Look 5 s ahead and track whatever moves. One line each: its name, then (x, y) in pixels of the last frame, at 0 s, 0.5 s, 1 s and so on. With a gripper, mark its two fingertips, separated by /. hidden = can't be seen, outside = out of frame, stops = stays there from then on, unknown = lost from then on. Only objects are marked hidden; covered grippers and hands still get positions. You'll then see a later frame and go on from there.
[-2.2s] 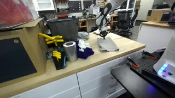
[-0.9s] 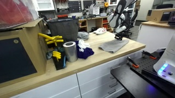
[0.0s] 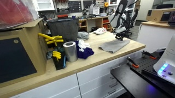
gripper: (123, 41)/(122, 41) (120, 39)/(120, 39) (111, 37)/(110, 37) (104, 43)/(104, 43) (105, 47)/(105, 47) (107, 49)/(107, 49) (107, 49)/(107, 49) (104, 49)/(104, 49) (99, 48)/(99, 48) (105, 40)/(100, 41) (116, 38)/(109, 39)

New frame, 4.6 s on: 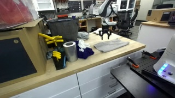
gripper: (108, 39)/(102, 40) (117, 39)/(111, 39) (119, 40)/(113, 41) (122, 38)/(116, 40) (122, 38)/(116, 40) (120, 39)/(114, 41) (122, 40)/(116, 41) (122, 41)/(117, 42) (122, 41)/(118, 41) stops

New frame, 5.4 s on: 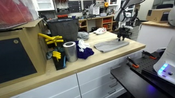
grey towel: (111, 45) (111, 45) (111, 45) (111, 45) (111, 45) (112, 44) (112, 44) (111, 44) (110, 45) (108, 46) (107, 47)
gripper: (123, 41)/(120, 41) (124, 41)/(121, 42) (124, 43)/(120, 43) (122, 44)/(120, 44) (121, 43)/(121, 43) (120, 40)/(120, 40) (119, 39)/(119, 39) (117, 39)/(117, 39) (113, 41)/(113, 41) (109, 45)/(109, 45) (105, 47)/(105, 47)

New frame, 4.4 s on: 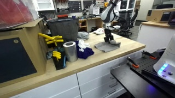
gripper: (110, 44)/(110, 44) (106, 46)/(106, 46) (104, 48)/(104, 48) (105, 48)/(105, 48) (106, 47)/(106, 47) (106, 48)/(105, 48) (108, 47)/(106, 48) (111, 36)/(107, 35) (123, 32)/(118, 33) (125, 36)/(120, 37) (125, 37)/(120, 37)

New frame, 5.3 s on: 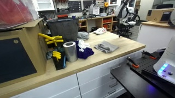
gripper: (125, 37)/(120, 37) (125, 37)/(120, 37) (124, 35)/(118, 36) (123, 35)/(117, 35) (120, 37)/(114, 37) (118, 39)/(112, 39) (120, 42)/(114, 42) (118, 42)/(114, 42) (112, 43)/(111, 43) (110, 45)/(110, 45) (111, 45)/(111, 45)

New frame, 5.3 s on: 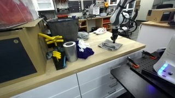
grey towel: (110, 45) (110, 45) (110, 45) (110, 45) (111, 45) (113, 45) (116, 46) stops
gripper: (114, 43)/(114, 43) (119, 42)/(119, 42) (114, 41)/(114, 41) (112, 43)/(112, 43) (113, 44)/(113, 44) (116, 44)/(116, 44) (118, 45)/(118, 45) (115, 45)/(115, 45) (112, 46)/(112, 46) (107, 46)/(107, 46) (109, 40)/(108, 41)

